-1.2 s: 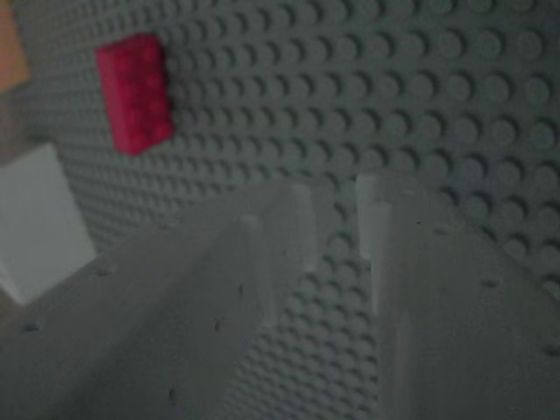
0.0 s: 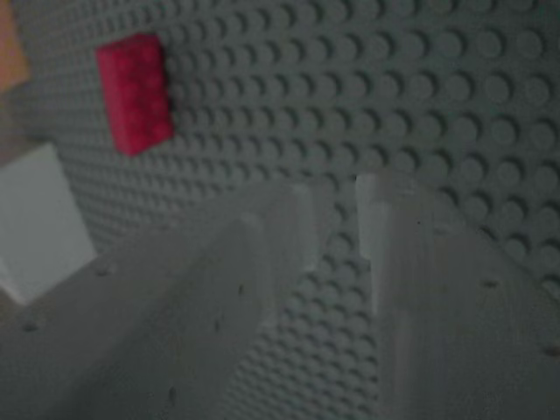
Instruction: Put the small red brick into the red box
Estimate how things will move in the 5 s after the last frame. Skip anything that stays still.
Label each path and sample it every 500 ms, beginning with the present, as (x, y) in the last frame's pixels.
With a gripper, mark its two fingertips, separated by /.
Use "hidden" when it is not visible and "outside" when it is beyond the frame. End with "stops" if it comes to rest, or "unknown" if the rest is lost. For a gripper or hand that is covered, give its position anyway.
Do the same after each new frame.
small red brick: (135, 94) (234, 94) (333, 95) (312, 136) (262, 186) (269, 191) (295, 196) (306, 201) stops
robot gripper: (324, 182)/(362, 178) (267, 182)/(362, 178) (211, 182)/(362, 178) (153, 184)/(362, 178) (94, 187)/(362, 177) (169, 182)/(362, 177) (237, 180)/(362, 177) (255, 181)/(362, 177) stops

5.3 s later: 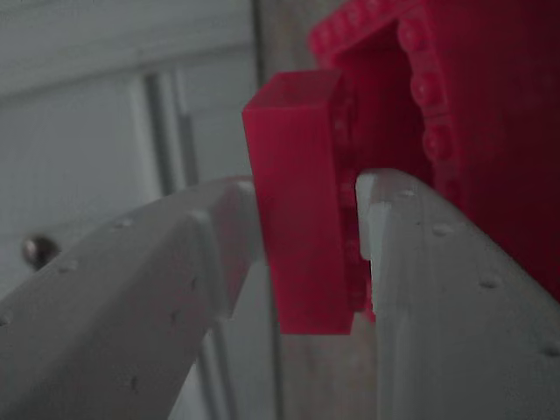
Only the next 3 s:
small red brick: (304, 202) (398, 154) hidden hidden hidden hidden hidden
robot gripper: (255, 181)/(362, 177) (189, 182)/(362, 177) (197, 182)/(362, 177) (255, 183)/(362, 177) (312, 184)/(362, 177) (324, 184)/(362, 177) (324, 184)/(362, 177)

